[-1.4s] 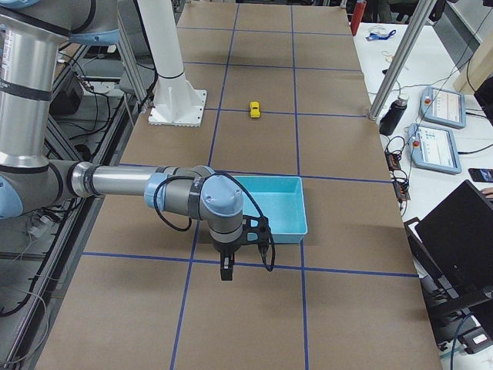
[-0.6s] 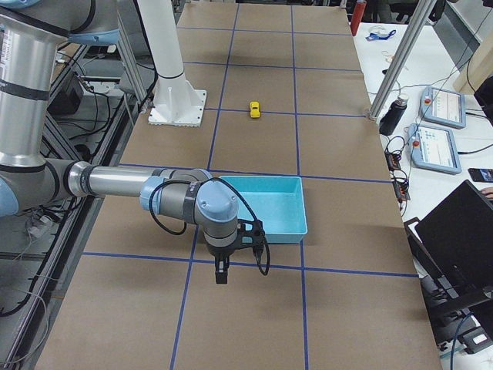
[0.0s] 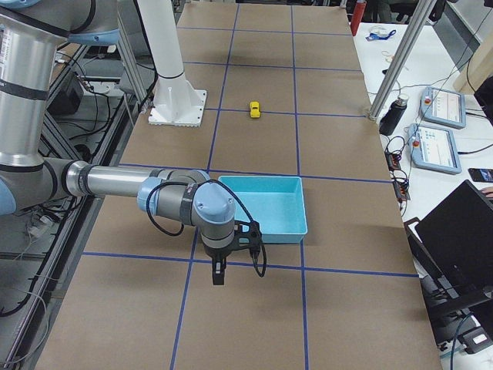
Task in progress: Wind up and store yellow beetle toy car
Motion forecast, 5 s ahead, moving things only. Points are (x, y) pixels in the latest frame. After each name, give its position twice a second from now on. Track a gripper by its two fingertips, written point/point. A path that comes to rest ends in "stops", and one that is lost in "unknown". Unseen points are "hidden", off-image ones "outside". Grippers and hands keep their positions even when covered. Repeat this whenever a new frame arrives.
robot's left gripper: outside (291, 0)/(295, 5) (293, 14)/(300, 19) (289, 24)/(298, 29) (277, 36)/(289, 42) (269, 40)/(282, 45) (263, 47)/(276, 53) (256, 56)/(270, 60) (252, 69)/(268, 72) (255, 81)/(271, 84) (254, 91)/(270, 93)
robot's right gripper: (221, 250)/(220, 280) (218, 251)/(217, 281) (217, 251)/(215, 281) (214, 253)/(211, 282) (214, 253)/(209, 283) (210, 256)/(205, 285) (207, 257)/(202, 287) (206, 257)/(201, 286) (202, 257)/(197, 287) stops

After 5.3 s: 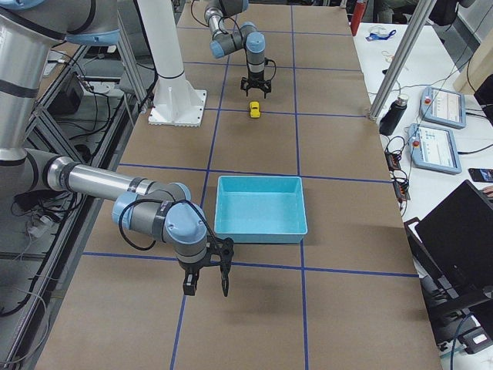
robot's left gripper: (250, 94)/(267, 96) (248, 98)/(265, 100) (248, 101)/(265, 103) (248, 103)/(263, 104) (252, 104)/(261, 105) (252, 104)/(260, 105) (253, 104)/(260, 104) (253, 102)/(260, 103) stops

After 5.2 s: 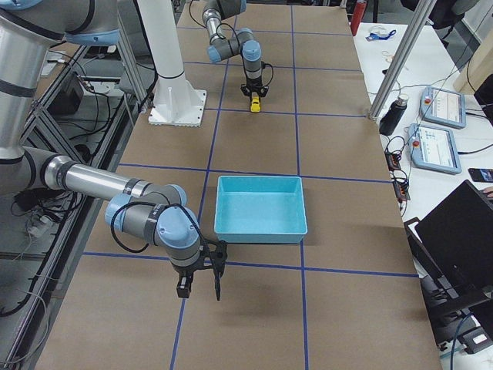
yellow beetle toy car: (255, 104) (255, 103) (256, 102) (256, 101) (257, 100) (256, 105) (251, 131) (246, 156) (244, 167) (243, 172) (242, 177)
robot's left gripper: (254, 99)/(262, 100) (254, 98)/(262, 99) (255, 97)/(262, 98) (256, 96)/(264, 97) (257, 95)/(264, 96) (257, 94)/(265, 95) (255, 87)/(270, 90) (256, 83)/(271, 86) (264, 76)/(277, 82) (272, 66)/(282, 73) (280, 57)/(287, 66)
robot's right gripper: (194, 260)/(188, 290) (192, 260)/(187, 290) (191, 261)/(186, 290) (191, 261)/(186, 291) (190, 260)/(185, 290) (190, 260)/(185, 290) (190, 261)/(185, 290) (190, 261)/(185, 291) (194, 260)/(188, 290) (208, 256)/(202, 285) (232, 241)/(224, 270)

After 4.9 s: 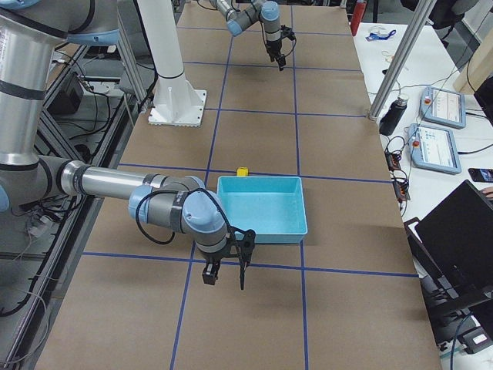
robot's left gripper: (277, 59)/(285, 68) (284, 47)/(289, 56) (290, 30)/(292, 39) (291, 14)/(290, 22) (286, 3)/(284, 11) (281, 2)/(277, 9) outside/(276, 7) outside/(275, 4) outside/(276, 3) outside/(276, 1) outside
robot's right gripper: (227, 245)/(219, 275) (253, 225)/(244, 251) (271, 202)/(261, 226) (281, 180)/(268, 200) (285, 166)/(266, 180) (280, 157)/(259, 165) (270, 155)/(249, 159) (261, 158)/(241, 161) (255, 173)/(235, 175) (251, 182)/(231, 184) (251, 179)/(231, 181)

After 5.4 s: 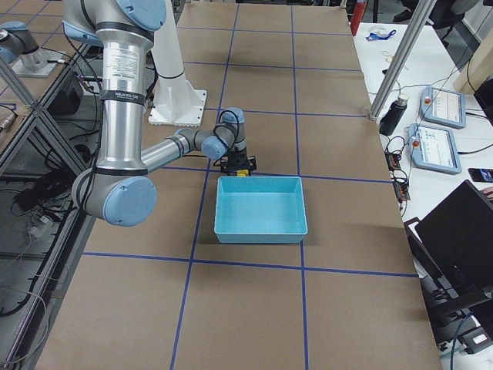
yellow beetle toy car: (242, 177) (240, 174) (243, 162) (248, 158) (251, 170) (255, 181) (248, 218) stops
robot's right gripper: (250, 177)/(231, 179) (245, 177)/(236, 178) (248, 163)/(238, 164) (256, 143)/(246, 144) (267, 148)/(256, 151) (260, 180)/(249, 183) (255, 219)/(243, 221) (253, 220)/(242, 222) (257, 212)/(238, 215) (263, 188)/(242, 195) (263, 186)/(246, 202)

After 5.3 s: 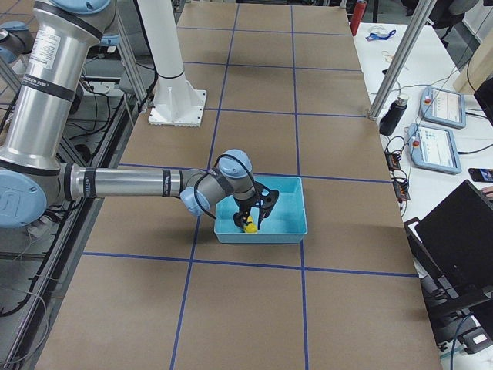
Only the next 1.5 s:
robot's right gripper: (258, 203)/(247, 224) (250, 231)/(246, 255) (251, 240)/(252, 266) (256, 242)/(260, 268)

